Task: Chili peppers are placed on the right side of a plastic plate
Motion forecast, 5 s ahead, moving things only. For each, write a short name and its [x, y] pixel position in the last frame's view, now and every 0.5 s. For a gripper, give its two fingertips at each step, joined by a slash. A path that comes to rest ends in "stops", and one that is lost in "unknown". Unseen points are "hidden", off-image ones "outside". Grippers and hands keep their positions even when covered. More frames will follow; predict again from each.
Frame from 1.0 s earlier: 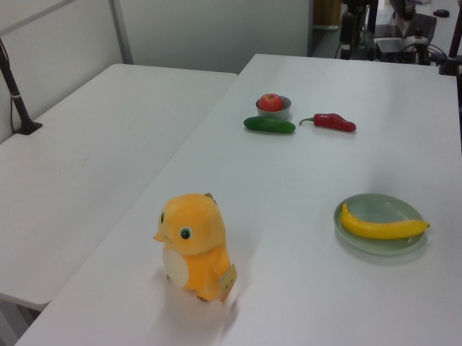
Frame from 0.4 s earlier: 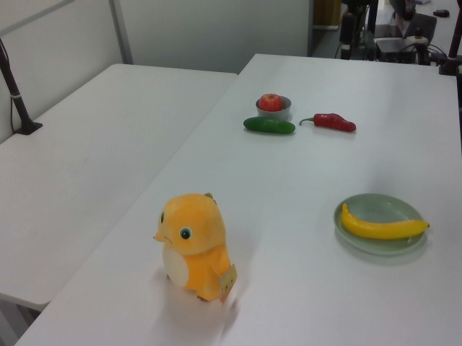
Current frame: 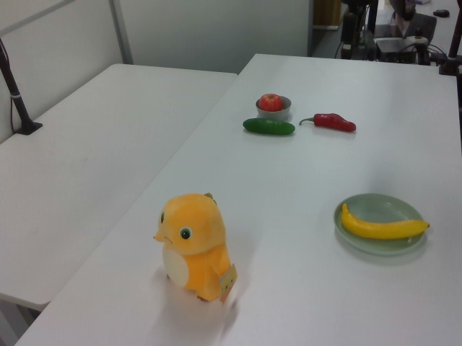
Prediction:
red chili pepper: [333, 122] [333, 122] [333, 122] [333, 122] [333, 122] [333, 122] [335, 120] [356, 113] [382, 122] [384, 159] [375, 176]
gripper: [353, 48]/[347, 59] [342, 48]/[339, 60] [329, 70]/[323, 83] [330, 93]/[322, 107] [335, 107]/[329, 122] [334, 118]/[331, 124] [335, 117]/[333, 123] [358, 106]/[356, 112] [381, 120]/[381, 126] [382, 155]/[381, 163] [374, 171]/[373, 179]

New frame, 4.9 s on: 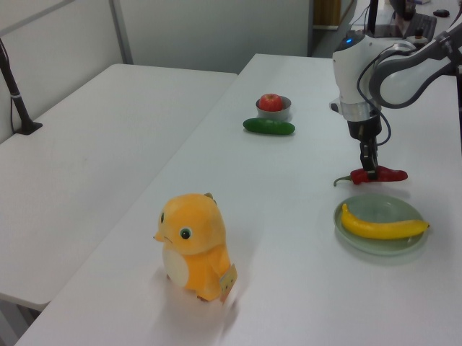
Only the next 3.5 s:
red chili pepper: [375, 175] [371, 185] [379, 187] stops
gripper: [374, 170]/[374, 178] [370, 180]/[370, 188] [378, 182]/[378, 190] [385, 163]/[383, 180] [379, 105]/[374, 122] [368, 49]/[358, 61] [357, 40]/[347, 51] [344, 40]/[339, 49]

